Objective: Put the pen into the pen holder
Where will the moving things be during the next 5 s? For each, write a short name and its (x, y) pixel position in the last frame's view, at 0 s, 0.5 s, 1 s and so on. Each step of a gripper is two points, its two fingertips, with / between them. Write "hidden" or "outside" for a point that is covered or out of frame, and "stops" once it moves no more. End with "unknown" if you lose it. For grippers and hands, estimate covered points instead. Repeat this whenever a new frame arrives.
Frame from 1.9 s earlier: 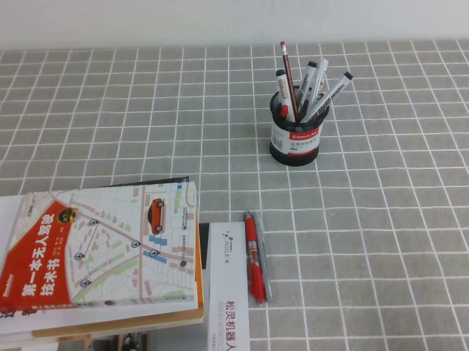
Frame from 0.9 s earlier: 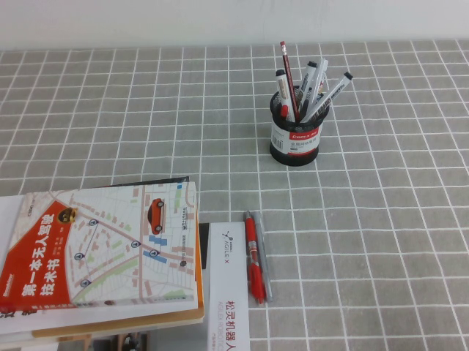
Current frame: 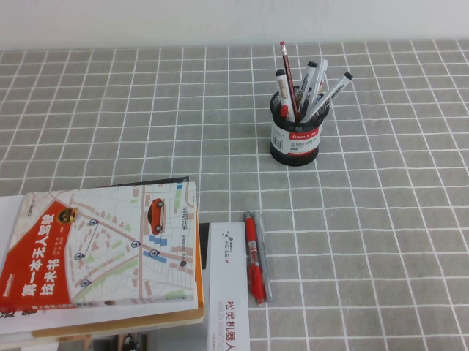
robot's left gripper: (9, 332)/(9, 332) (9, 332)/(9, 332) (22, 332)/(22, 332) stops
robot's right gripper: outside outside outside outside outside outside (413, 240)/(413, 240) (322, 237)/(322, 237) (276, 253)/(296, 247) (264, 248)/(282, 244) (259, 252)/(273, 247)

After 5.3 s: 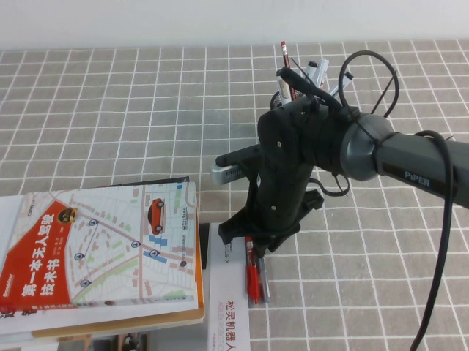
silver pen: (262, 258) (262, 258) (255, 260) (269, 247) (283, 233) (284, 242) (282, 253) (281, 247) (283, 215) (289, 118) (293, 110)
red pen: (251, 260) (251, 260) (246, 258) (261, 247) (276, 235) (275, 247) (270, 258) stops
robot's right gripper: (259, 253)/(267, 250) (256, 254)/(273, 248) (240, 268)/(258, 264) (252, 268)/(268, 262) (277, 236)/(288, 229) (274, 240)/(295, 227) (287, 236)/(304, 224) (279, 256)/(294, 245) (278, 224)/(281, 222) (291, 99)/(295, 97) (323, 34)/(327, 33)

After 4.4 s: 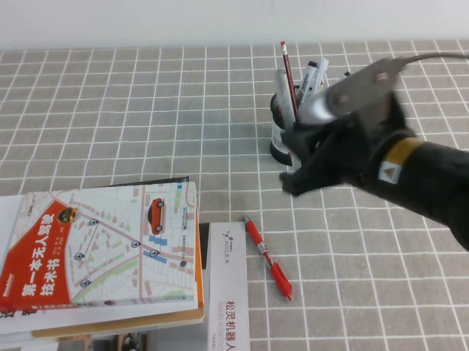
silver pen: (289, 119) (292, 111) (295, 103) (303, 108) stops
robot's right gripper: (288, 134)/(292, 132) (319, 39)/(323, 38) (296, 71)/(301, 70) (317, 60)/(333, 61) (381, 44)/(382, 44) outside outside outside outside outside outside

